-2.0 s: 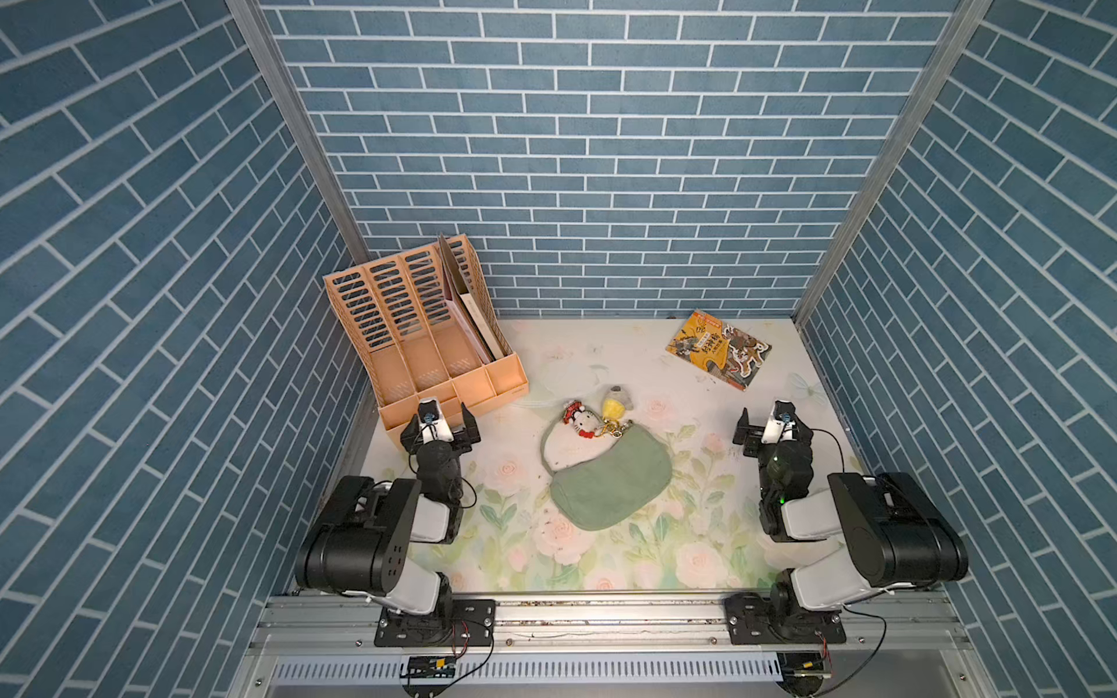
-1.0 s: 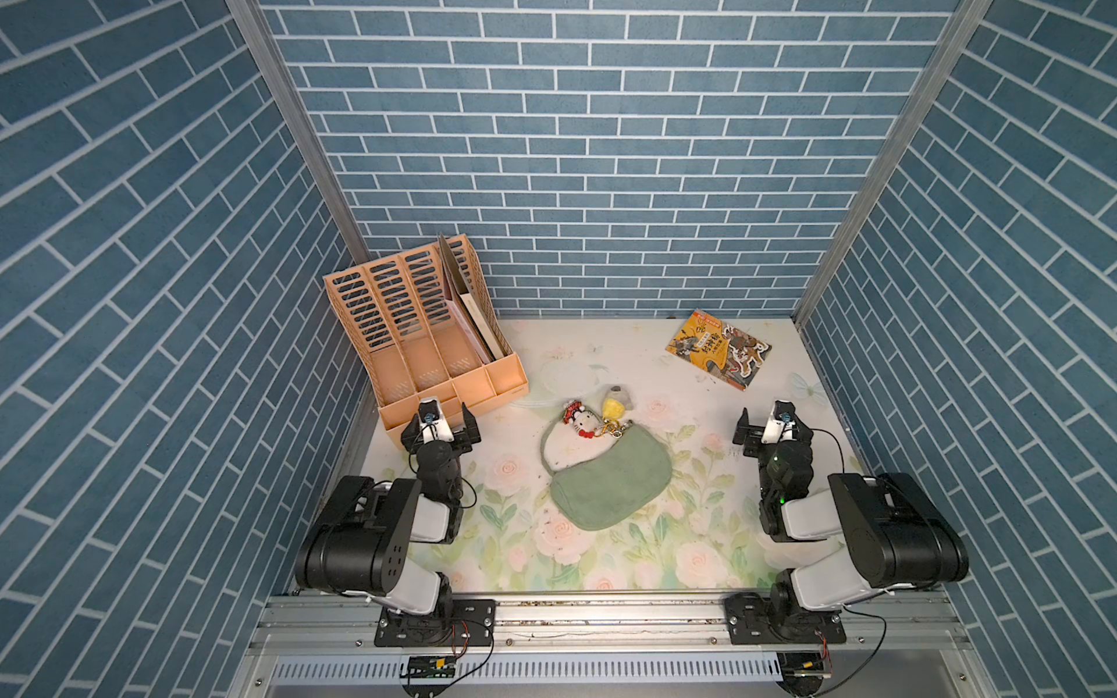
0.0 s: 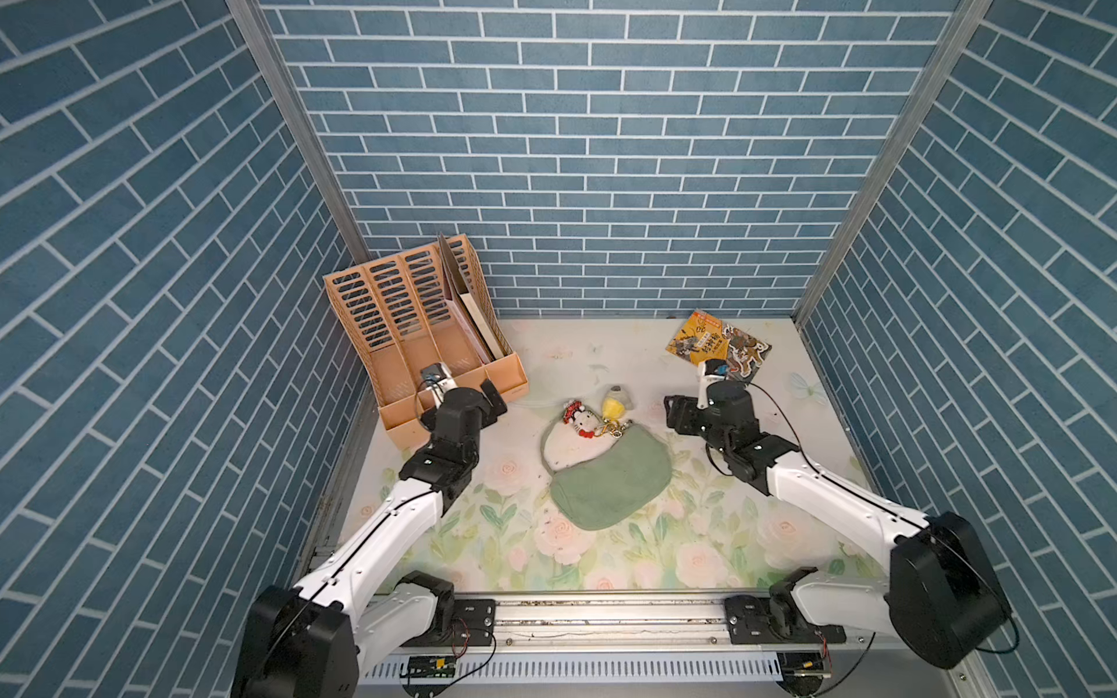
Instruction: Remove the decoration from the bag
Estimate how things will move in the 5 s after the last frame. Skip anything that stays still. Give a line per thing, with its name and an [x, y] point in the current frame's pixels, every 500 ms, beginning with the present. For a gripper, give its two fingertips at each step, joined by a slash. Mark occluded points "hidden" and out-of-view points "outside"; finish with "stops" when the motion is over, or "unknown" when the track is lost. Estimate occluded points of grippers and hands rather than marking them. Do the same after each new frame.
green handbag: [607, 475] [607, 475] [607, 475] [607, 475] [607, 475] [599, 459] [593, 454] [585, 451] [589, 432] [602, 440] [599, 440]
red and white doll charm: [581, 419] [583, 421] [585, 422] [590, 425] [616, 440] [606, 426] [616, 422] [633, 416] [624, 402] [621, 412] [623, 419]
yellow plush charm: [614, 407] hidden hidden hidden [614, 407] [604, 408] [593, 417] [604, 410] hidden hidden hidden
robot's left gripper: [446, 402]/[488, 382] [508, 422]/[542, 415] [525, 433]/[550, 428] [531, 434]/[552, 430] [540, 430]/[546, 429] [547, 378]/[552, 379] [557, 366]/[561, 367] [523, 372]/[531, 373] [545, 401]/[569, 407] [604, 403]/[630, 414] [616, 393]/[626, 397]
robot's right gripper: [667, 399]/[695, 402] [577, 396]/[599, 391] [556, 407]/[573, 402] [569, 401]/[570, 401] [610, 426]/[615, 425] [613, 404]/[633, 392] [581, 391]/[599, 373] [589, 365]/[590, 364] [608, 353]/[609, 352] [606, 358]/[607, 358] [601, 361]/[602, 361]

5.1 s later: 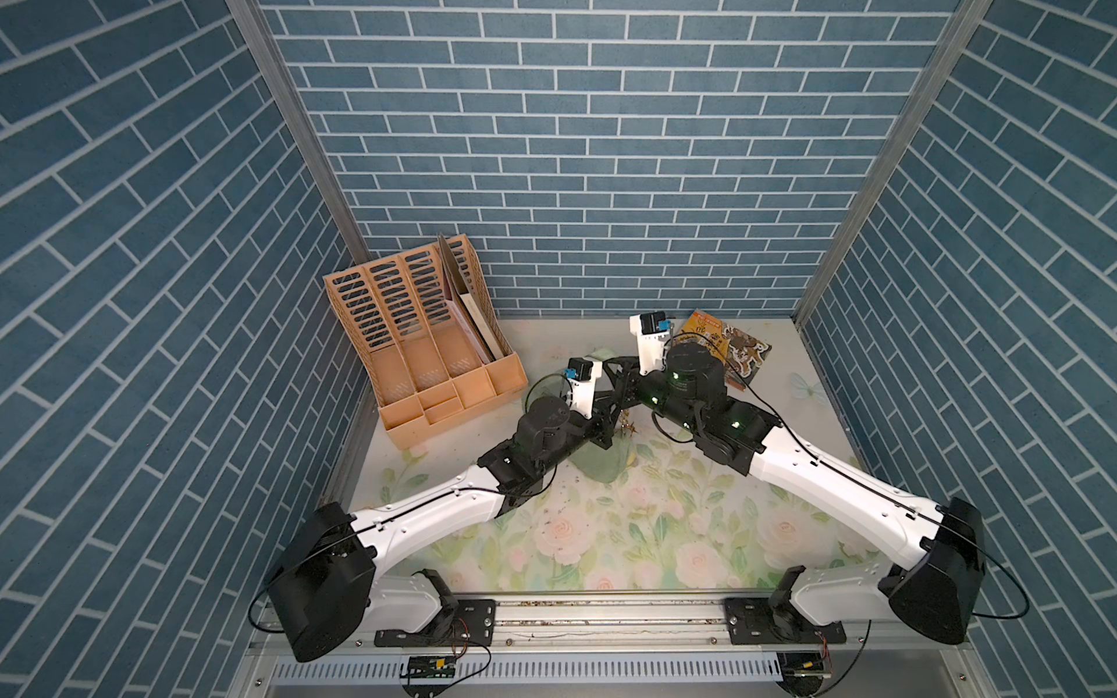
green handbag: [599, 440] [598, 440] [584, 439] stops
robot's right gripper: [601, 361]/[603, 361] [601, 361]/[603, 361] [590, 353]/[601, 350] [628, 370]/[641, 361] [630, 423]/[638, 405] [621, 425]/[627, 407] [612, 417]/[618, 401] [608, 416]/[614, 403] [610, 412]/[614, 404] [612, 406]/[615, 401] [611, 395]/[613, 393]

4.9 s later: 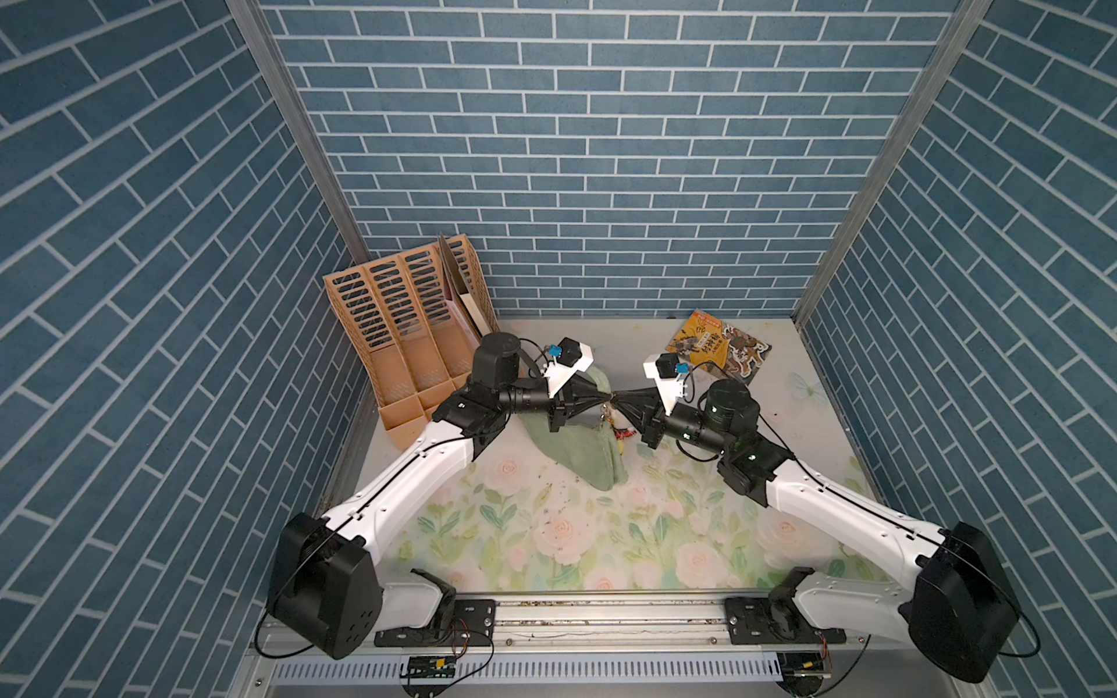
green handbag: [578, 440] [574, 436] [571, 433] [576, 438] [588, 464] [604, 452] stops
yellow plush charm: hidden hidden hidden [618, 443] [632, 466] hidden hidden hidden hidden hidden hidden
robot's left gripper: [608, 393]/[609, 396] [605, 388]/[606, 390] [602, 384]/[604, 386] [601, 389]/[602, 392] [573, 396]/[584, 401] [560, 376]/[580, 378] [598, 382]/[615, 385] [604, 389]/[614, 391] stops
robot's right gripper: [612, 398]/[614, 395] [606, 393]/[608, 391] [606, 386]/[608, 385] [608, 378]/[610, 377] [617, 380]/[620, 379] [622, 383]/[625, 381] [614, 390]/[616, 388] [611, 393]/[613, 391] [610, 394]/[613, 392] [607, 404]/[615, 396] [596, 420]/[609, 401]

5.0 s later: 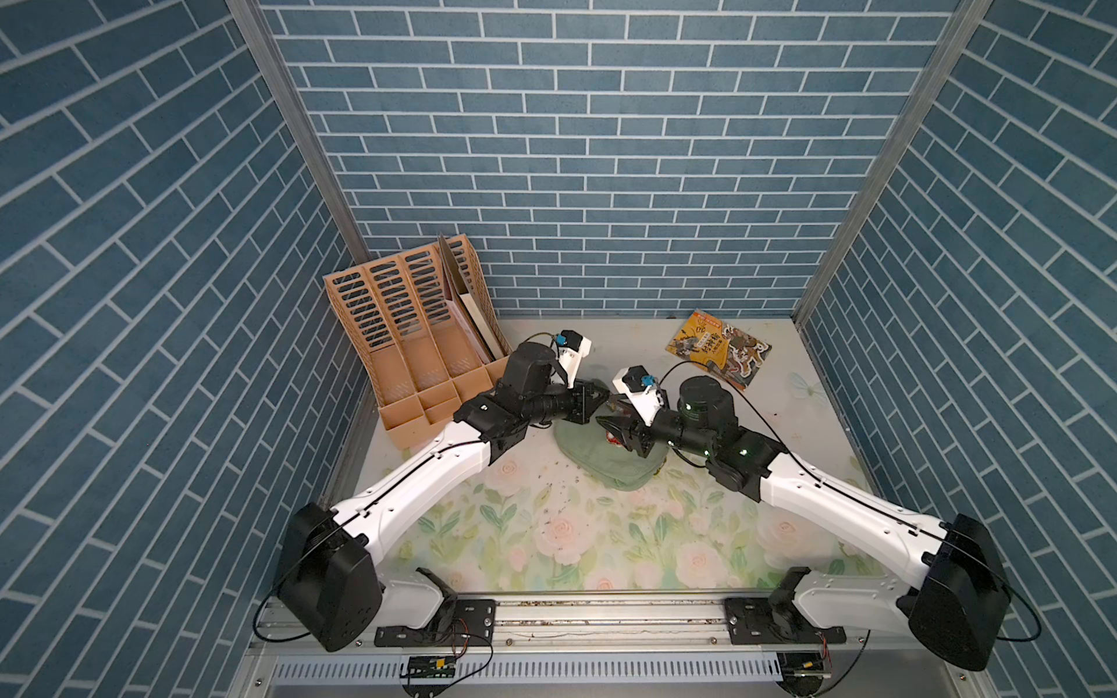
red and white doll charm: [618, 429] [616, 426] [642, 433] [656, 422] [594, 429] [532, 435] [520, 436] stops
robot's left gripper: [607, 394]/[609, 394] [606, 395]/[608, 396] [640, 408]/[642, 409] [655, 403]/[657, 405] [524, 389]/[527, 389] [507, 417]/[509, 417] [500, 411]/[504, 411] [488, 404]/[505, 403] [564, 402]/[582, 407] [599, 427]/[615, 432] [592, 428]/[610, 435]
robot's right gripper: [596, 420]/[609, 401] [615, 400]/[628, 382] [671, 368]/[689, 365] [696, 375]/[712, 379] [666, 421]/[685, 430] [661, 438]/[679, 451] [653, 440]/[666, 452] [653, 446]/[660, 451] [662, 431]/[678, 439] [652, 441]/[658, 444] [650, 423]/[650, 423]

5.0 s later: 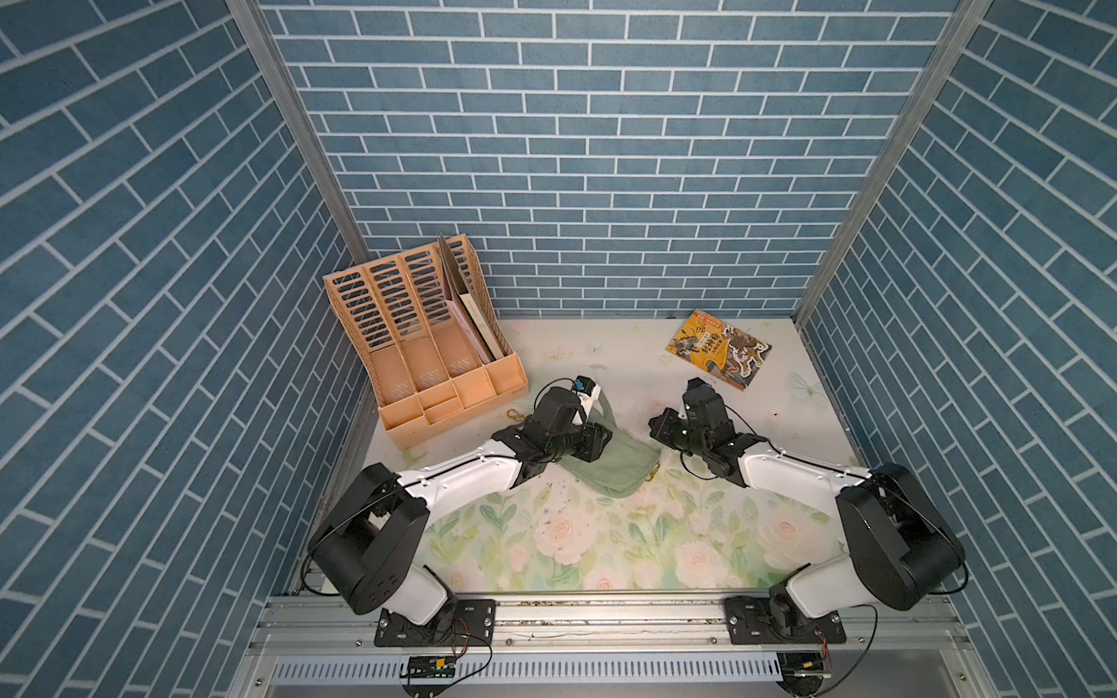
green handbag: [606, 452] [602, 452] [604, 452] [602, 452] [612, 420] [612, 419] [589, 440] [583, 447] stops
robot's left gripper: [592, 428]/[610, 435] [560, 430]/[587, 432] [572, 437]/[597, 439] [579, 443]/[604, 445] [581, 406]/[607, 408] [616, 374]/[641, 380] [629, 405]/[650, 411] [637, 420]/[643, 421] [636, 418]/[642, 419] [628, 412]/[632, 414] [629, 416]/[632, 420]
robot's right gripper: [650, 423]/[650, 423] [634, 447]/[653, 456] [640, 448]/[662, 461] [642, 461]/[650, 468] [637, 415]/[639, 415] [646, 406]/[648, 405] [627, 428]/[628, 426] [623, 438]/[625, 436] [623, 438]/[625, 434] [624, 443]/[637, 427] [657, 426]/[664, 420]

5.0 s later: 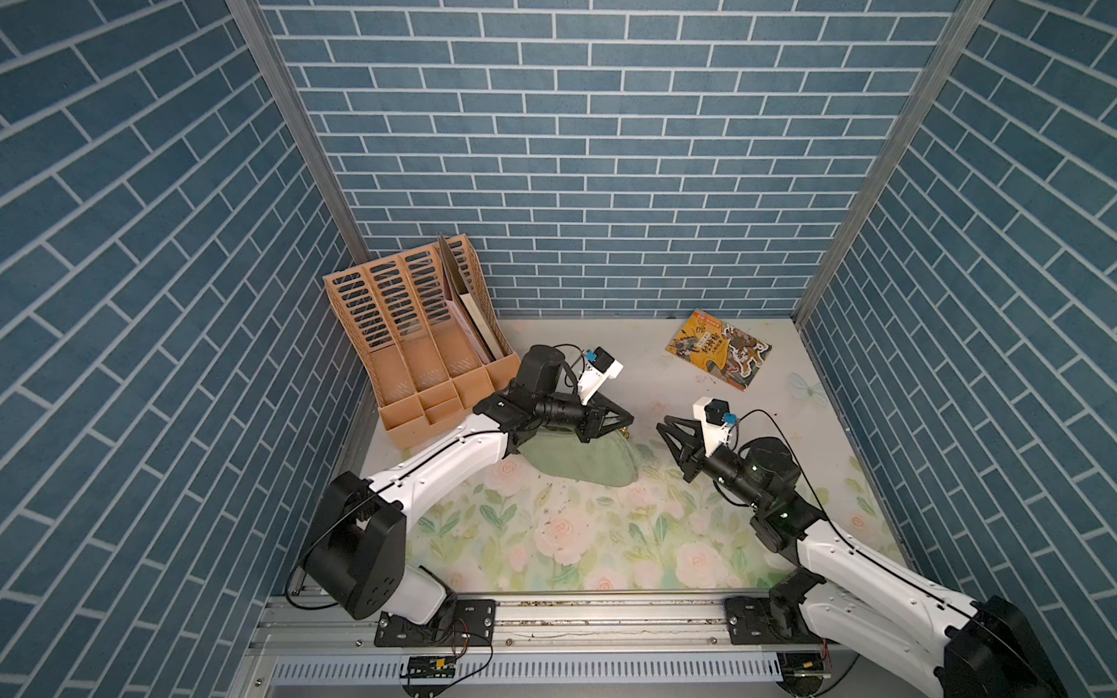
green handbag: [579, 450] [578, 454] [576, 457] [572, 453] [567, 455] [579, 465] [583, 463] [585, 461] [593, 462] [600, 451] [607, 458]
robot's right gripper: [657, 426]/[664, 420] [633, 456]/[644, 442] [616, 462]/[627, 446] [625, 445]/[626, 444] [632, 442]/[633, 441] [630, 423]/[631, 422] [629, 415]/[629, 414] [630, 413]/[631, 412] [624, 405]/[634, 392] [654, 421]/[658, 414] [636, 442]/[641, 428]

